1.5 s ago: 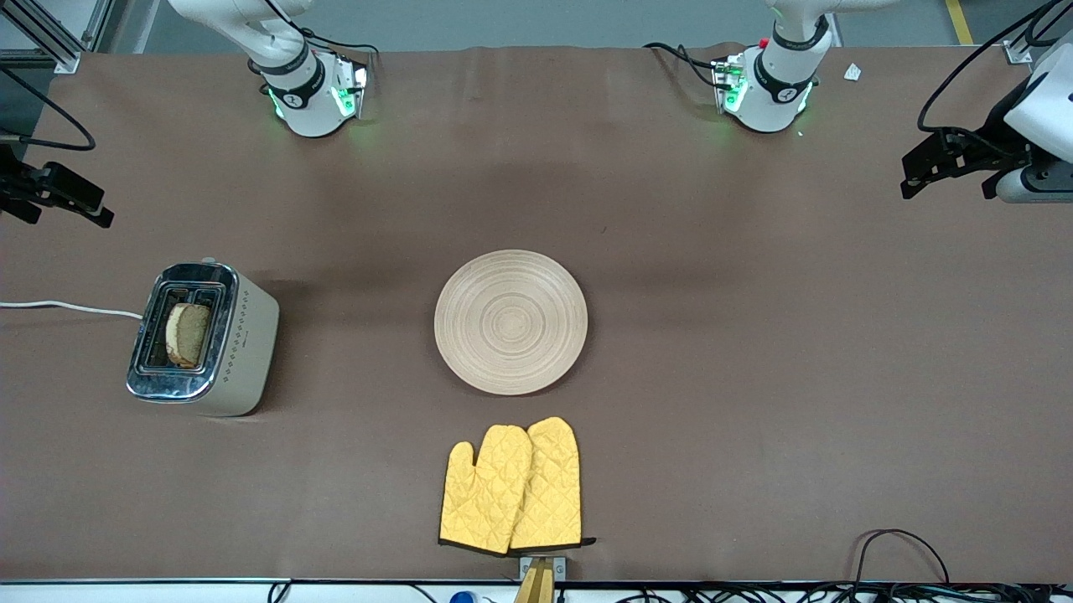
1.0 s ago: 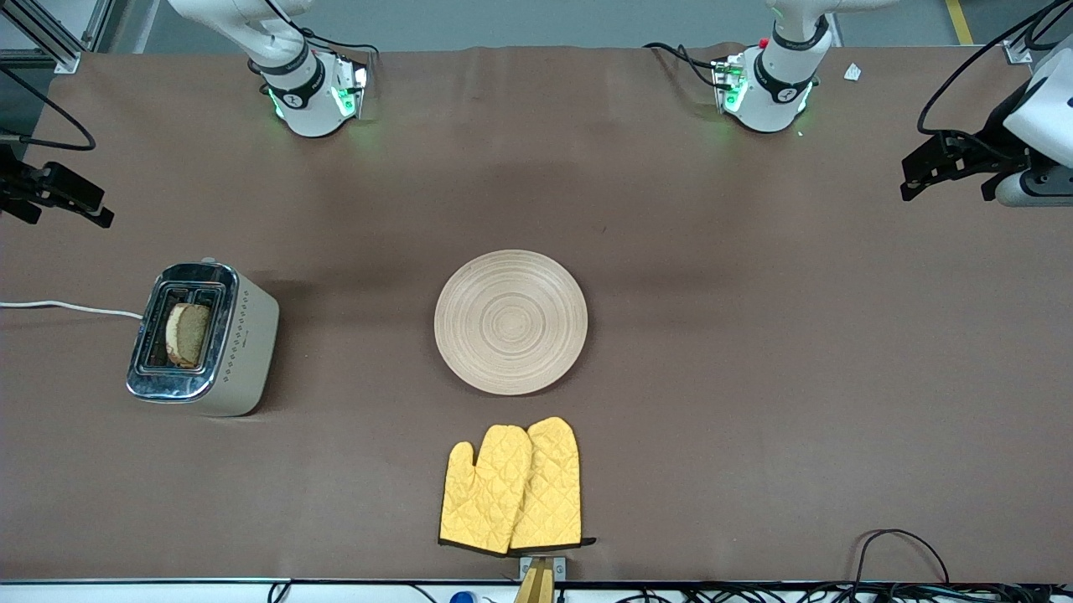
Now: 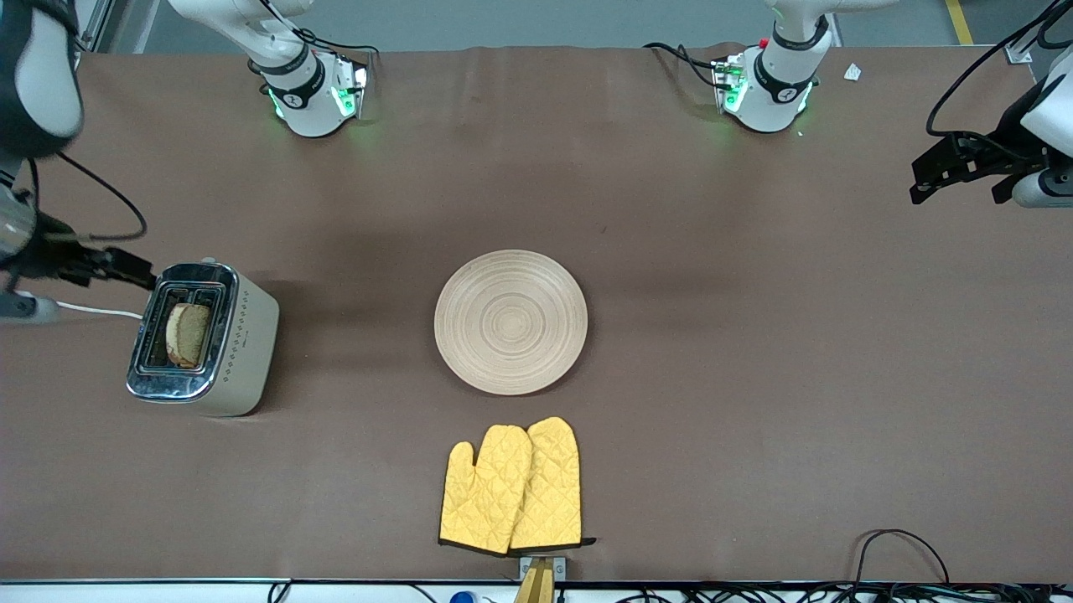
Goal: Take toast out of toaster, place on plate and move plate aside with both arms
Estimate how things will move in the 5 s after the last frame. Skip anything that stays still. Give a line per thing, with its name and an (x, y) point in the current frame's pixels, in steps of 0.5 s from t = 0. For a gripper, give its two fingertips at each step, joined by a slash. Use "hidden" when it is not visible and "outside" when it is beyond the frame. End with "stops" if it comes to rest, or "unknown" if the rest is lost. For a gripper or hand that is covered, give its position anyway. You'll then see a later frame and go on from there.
slice of toast: (189, 335) (191, 333) (192, 331) (221, 327) (340, 315) (457, 304) (514, 319) (497, 324) stops
robot's left gripper: (916, 197)/(992, 197) (916, 199)/(991, 198) (910, 207)/(984, 206) (911, 207)/(986, 206) (912, 207)/(987, 207) (911, 208)/(985, 207) (912, 208)/(986, 207) (912, 208)/(986, 208) (906, 214)/(979, 214) (836, 263)/(888, 269) (733, 331)/(770, 345)
robot's right gripper: (89, 278)/(149, 282) (139, 331)/(190, 335) (167, 335)/(179, 336) (173, 318)/(178, 318) (293, 298)/(298, 297) (444, 302)/(448, 302) (500, 316)/(506, 317) (432, 335)/(470, 336) (298, 342)/(344, 347) (165, 330)/(219, 331) (62, 292)/(124, 293)

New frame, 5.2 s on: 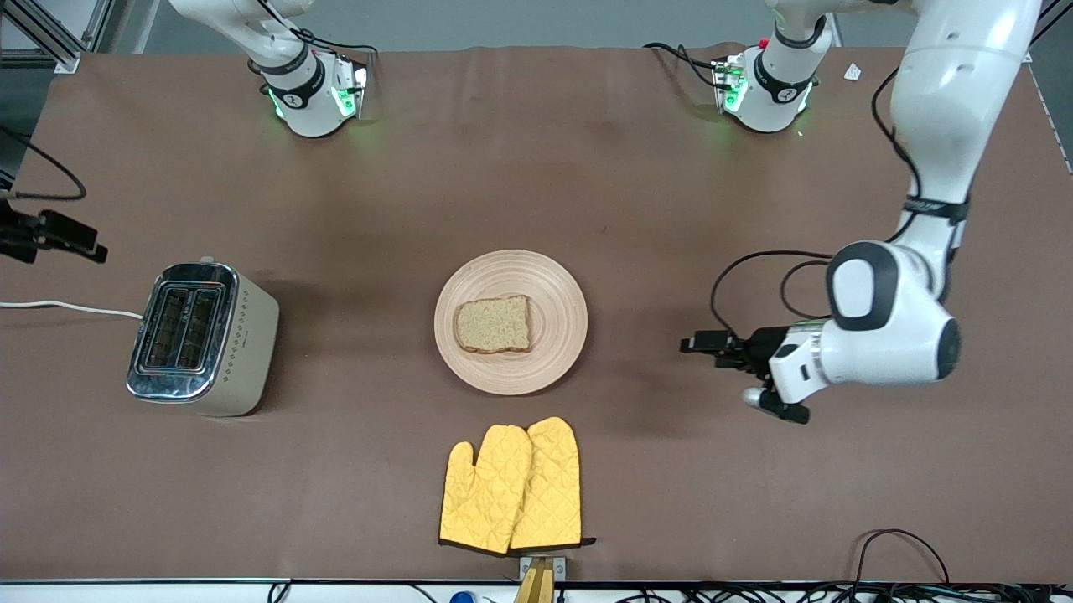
slice of toast: (493, 325) (493, 325) (493, 325) (493, 325) (498, 336) (573, 371) (680, 386) (732, 392) (776, 396) stops
round wooden plate: (511, 322) (511, 322) (511, 322) (511, 322) (516, 334) (592, 368) (700, 382) (751, 386) (795, 389) stops
robot's left gripper: (683, 346)/(715, 361) (612, 342)/(636, 352) (586, 325)/(600, 334) (573, 321)/(580, 326) (576, 329)/(578, 330) (644, 367)/(646, 368) (784, 366)/(784, 366) (830, 372)/(830, 372) (859, 366)/(859, 366) (866, 365)/(868, 366) (885, 385)/(896, 381)
robot's right gripper: (36, 255)/(101, 255) outside/(71, 228) outside/(66, 227) (1, 228)/(73, 227) (8, 236)/(79, 236) stops

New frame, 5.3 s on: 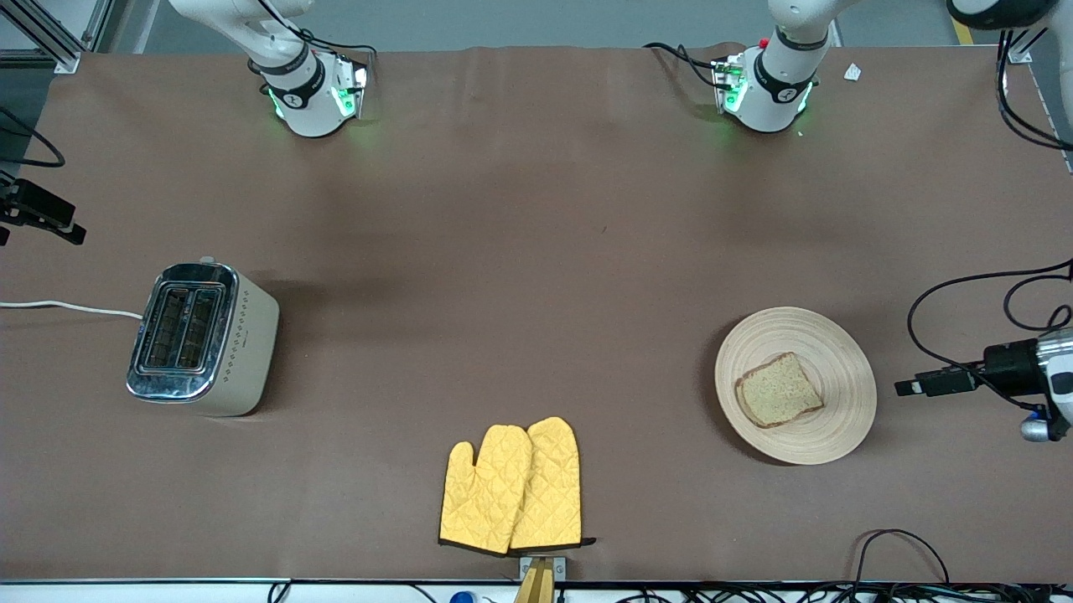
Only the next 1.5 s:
robot's left gripper: (900, 390)/(919, 381) (892, 351)/(938, 337) (907, 293)/(971, 282) (900, 230)/(971, 221)

